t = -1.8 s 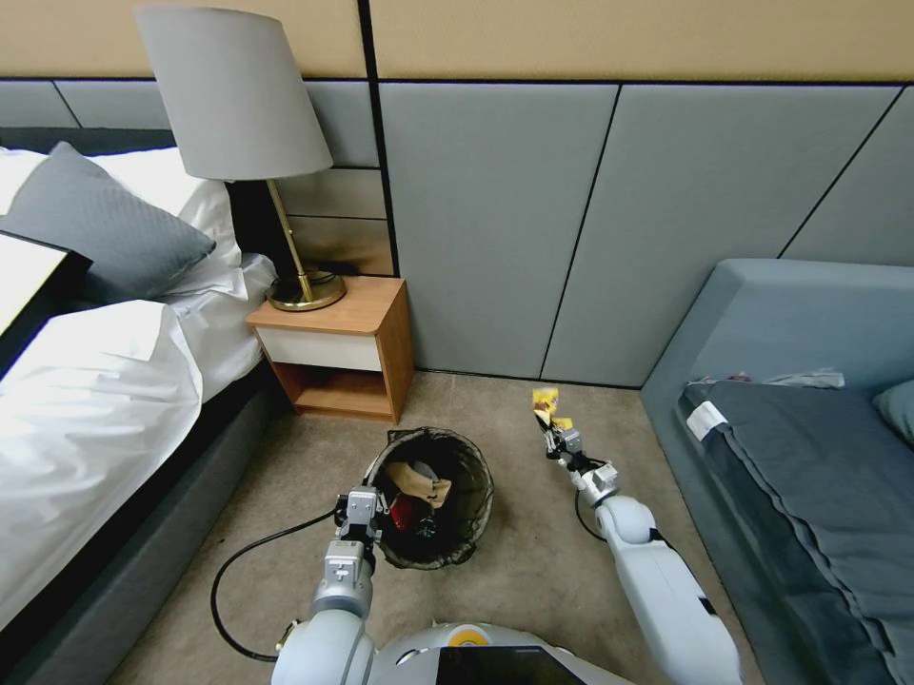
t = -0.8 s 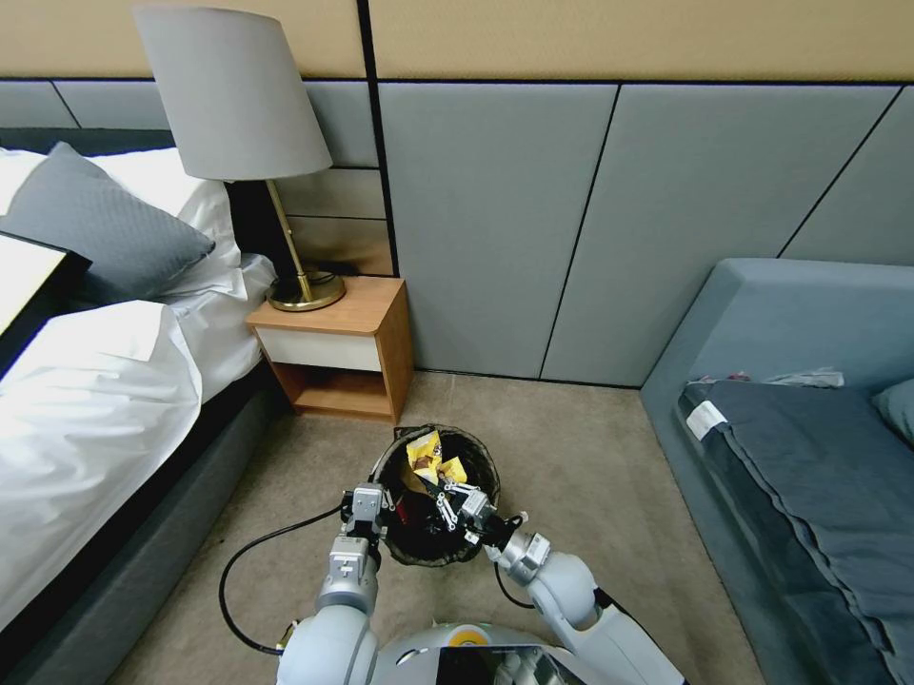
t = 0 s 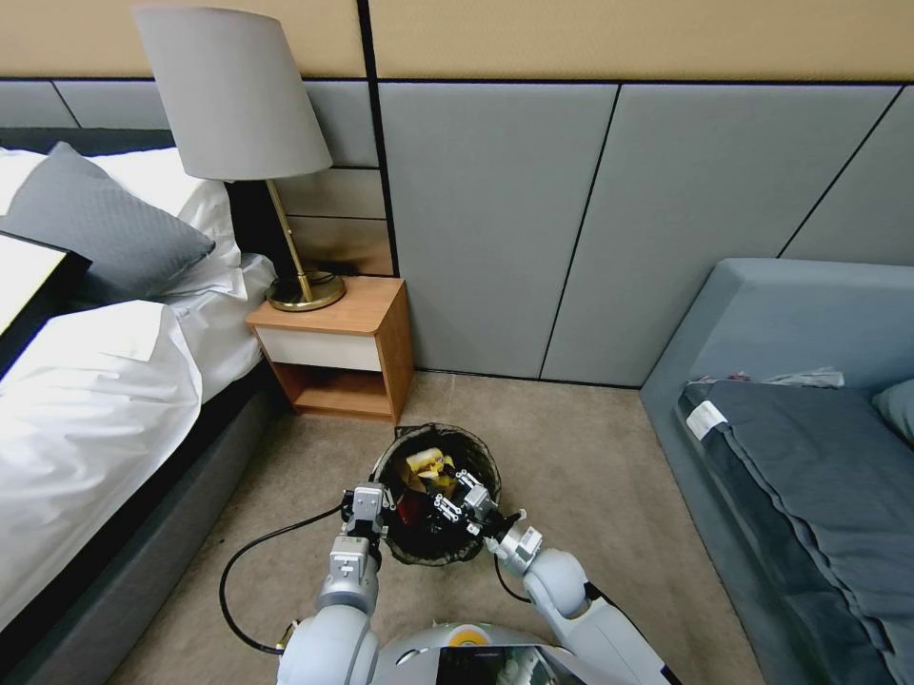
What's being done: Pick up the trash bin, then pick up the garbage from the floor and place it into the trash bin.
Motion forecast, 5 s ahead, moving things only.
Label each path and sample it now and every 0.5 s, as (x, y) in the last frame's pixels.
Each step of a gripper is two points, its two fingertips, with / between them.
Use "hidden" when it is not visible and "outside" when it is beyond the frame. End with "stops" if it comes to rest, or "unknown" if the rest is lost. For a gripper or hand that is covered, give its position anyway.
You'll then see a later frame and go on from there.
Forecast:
yellow snack wrapper: (430, 469) (444, 490) (440, 492) stops
small red candy wrapper: hidden hidden hidden hidden hidden hidden hidden (406, 554) hidden (483, 542) (485, 542)
long gold foil wrapper: hidden hidden hidden hidden hidden hidden hidden (370, 614) (401, 594) (428, 589) (430, 588)
robot's right gripper: (434, 463)/(420, 478) (445, 461)/(413, 496) (453, 448)/(416, 486) (554, 409)/(500, 428) (597, 439)/(542, 447) (595, 437)/(542, 445) (596, 434)/(543, 442) (599, 430)/(545, 438) (604, 420)/(550, 428) stops

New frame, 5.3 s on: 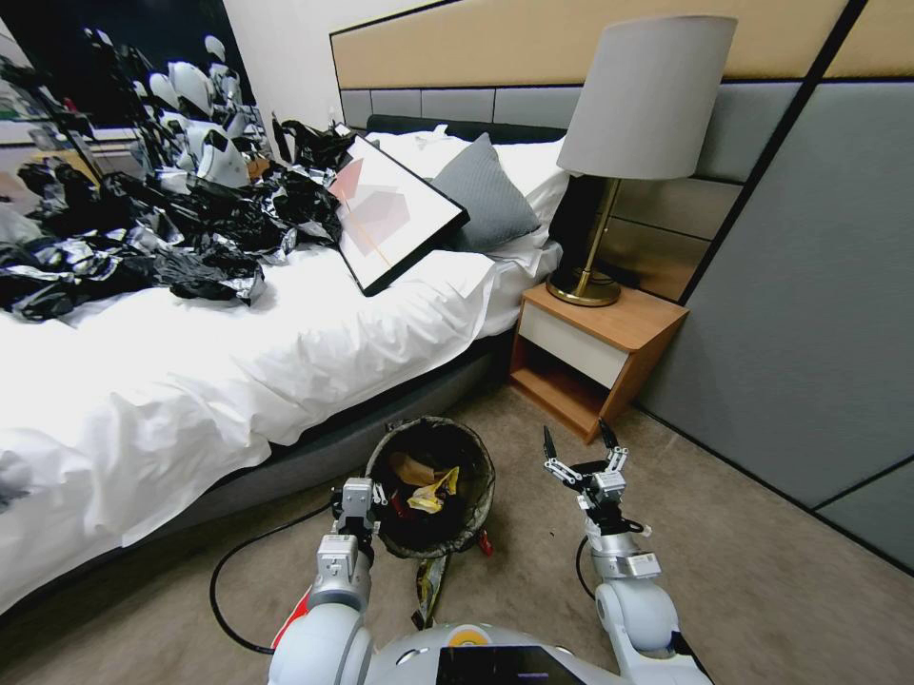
small red candy wrapper: (486, 541) (493, 542) (523, 549) (562, 569) (577, 579) (576, 576) (572, 562) (569, 547) (566, 535) stops
long gold foil wrapper: (430, 588) (437, 585) (466, 579) (502, 582) (514, 585) (514, 582) (512, 566) (511, 550) (510, 537) stops
robot's right gripper: (597, 420)/(544, 429) (596, 420)/(543, 430) (594, 413)/(541, 424) (592, 415)/(540, 426) (595, 419)/(544, 430) (594, 416)/(542, 426) (591, 416)/(539, 427) (590, 416)/(539, 427) (597, 413)/(545, 423) (599, 429)/(551, 432) (591, 491)/(548, 495)

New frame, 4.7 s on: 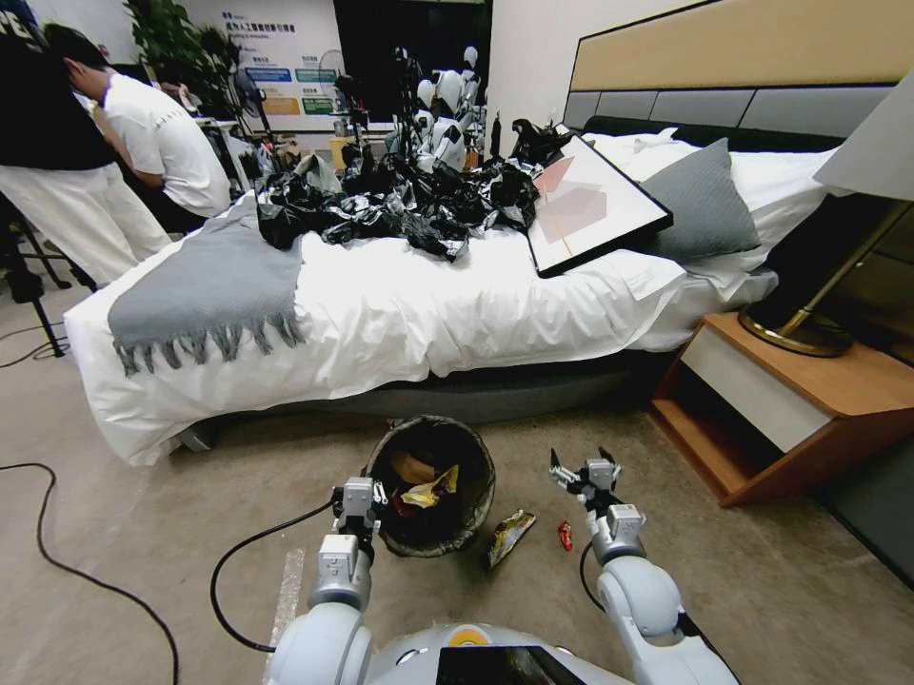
small red candy wrapper: (566, 535) (566, 535) (566, 535) (566, 535) (566, 535) (566, 535) (568, 535) (573, 534) (518, 511) (464, 489) (419, 473)
robot's right gripper: (597, 451)/(551, 453) (591, 516)/(549, 518) (588, 546)/(549, 549) (585, 541)/(548, 544) (584, 535)/(548, 537) (576, 537)/(555, 538) (566, 538)/(565, 538) (569, 532)/(569, 532) (555, 448)/(554, 448) (472, 409)/(471, 409) (411, 482)/(411, 482)

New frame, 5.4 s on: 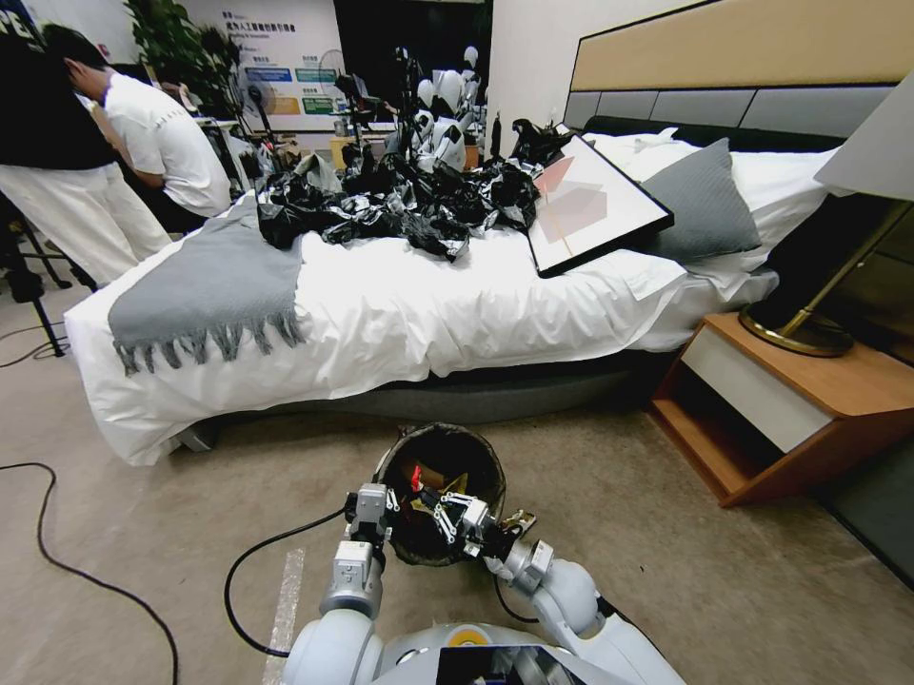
robot's right gripper: (413, 487)/(413, 487) (429, 469)/(413, 490) (447, 457)/(414, 500) (507, 391)/(456, 426) (594, 386)/(537, 398) (599, 410)/(546, 416) (565, 459)/(524, 455) (540, 514)/(503, 513) (530, 530)/(495, 528) (527, 529)/(493, 527) (519, 525)/(503, 524)

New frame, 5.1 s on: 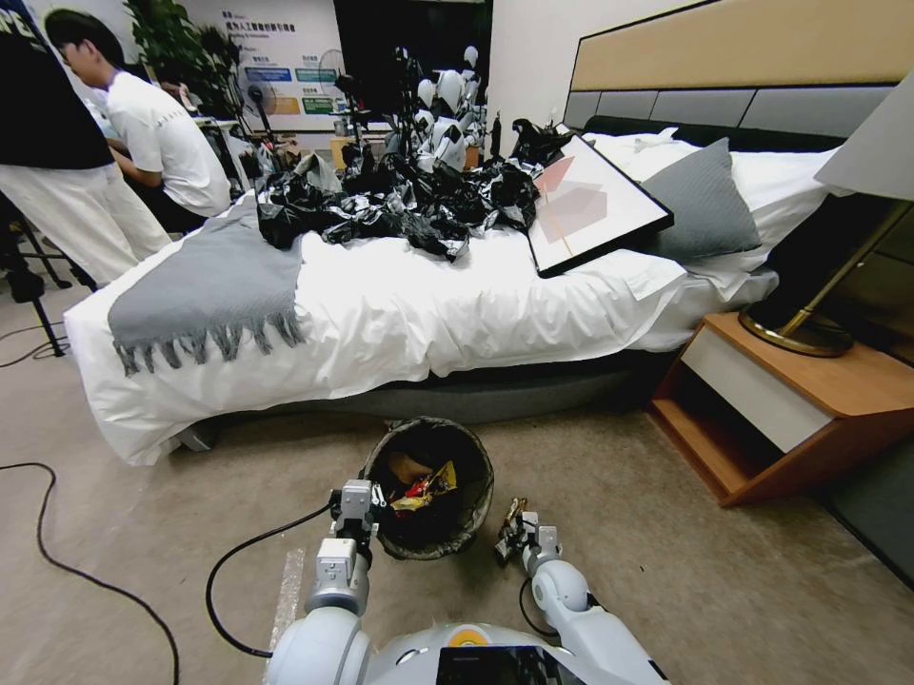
long gold foil wrapper: (510, 531) (520, 504) (530, 477) (513, 436) (454, 421) (416, 457) (421, 464) (426, 471) stops
robot's right gripper: (518, 524)/(507, 524) (517, 520)/(517, 520) (522, 509)/(522, 509) (530, 418)/(530, 418) (438, 435)/(438, 435) (414, 474)/(414, 474) (432, 468)/(432, 468) (441, 461)/(425, 476) (453, 454)/(419, 489) (453, 448)/(414, 492) (569, 376)/(510, 392)

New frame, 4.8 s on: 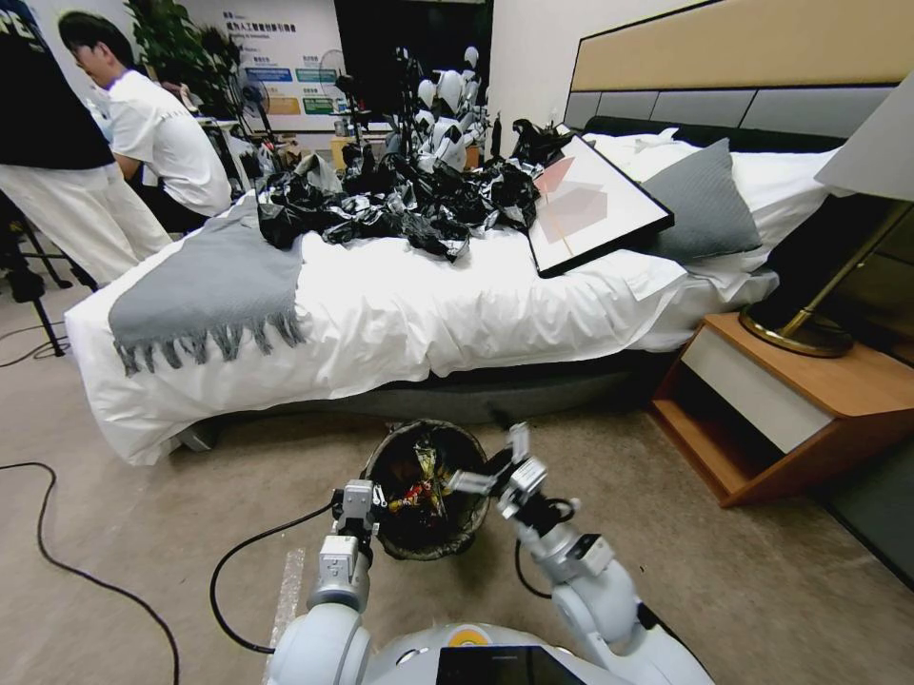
robot's right gripper: (492, 398)/(439, 433) (612, 396)/(553, 403) (609, 407)/(553, 411) (606, 407)/(550, 412) (601, 406)/(546, 410) (595, 407)/(541, 412) (591, 408)/(537, 414) (591, 408)/(537, 417) (576, 452)/(535, 472) (580, 496)/(548, 520) (589, 516)/(561, 541)

